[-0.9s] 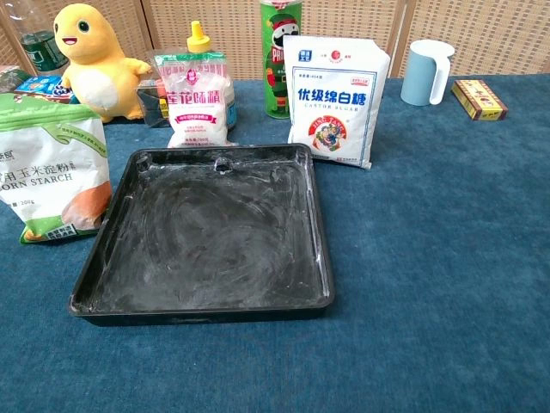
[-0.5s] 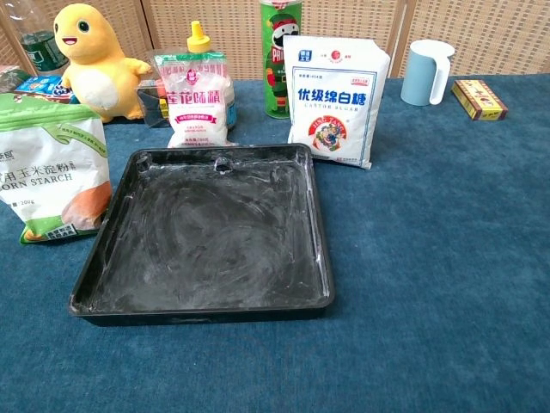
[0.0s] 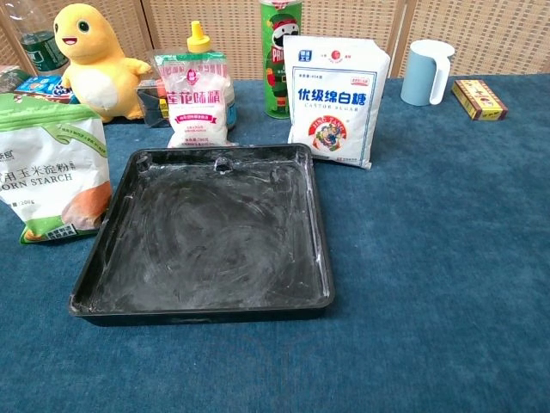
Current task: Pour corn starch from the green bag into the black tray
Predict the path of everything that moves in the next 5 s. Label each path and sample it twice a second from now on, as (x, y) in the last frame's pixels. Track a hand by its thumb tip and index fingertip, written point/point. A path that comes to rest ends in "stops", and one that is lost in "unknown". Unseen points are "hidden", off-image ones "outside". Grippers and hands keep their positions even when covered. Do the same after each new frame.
green and white corn starch bag: (51, 167) (51, 167) (53, 169) (58, 152) (55, 139) (55, 127) (83, 131) (105, 138) (117, 146) (124, 149) (129, 139)
five-fingered robot hand: outside (12, 240)/(0, 176) (65, 245)/(41, 182) (61, 212)/(52, 179) (50, 196)/(46, 167) (30, 168)/(41, 147) (53, 128)/(74, 118) (75, 103)/(99, 104) (95, 98)/(116, 108) (106, 98)/(126, 112) (109, 91)/(128, 105)

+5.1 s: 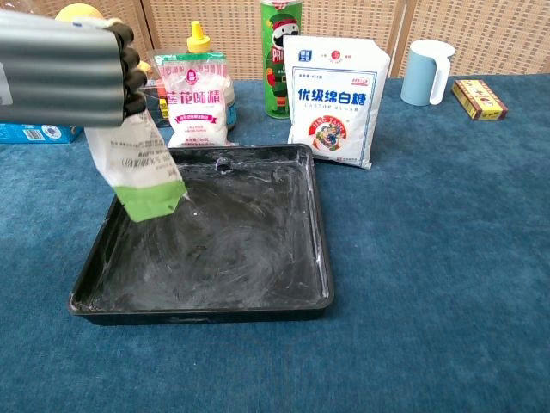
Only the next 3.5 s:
green and white corn starch bag: (130, 137) (135, 110) (100, 90) (46, 80) (40, 112) (65, 141) (70, 147) (70, 147)
five-fingered robot hand: (109, 89)/(128, 103) (103, 78)/(125, 78) (59, 98)/(81, 69) (26, 134)/(30, 103) (27, 163)/(17, 126) (35, 181)/(17, 130) outside outside

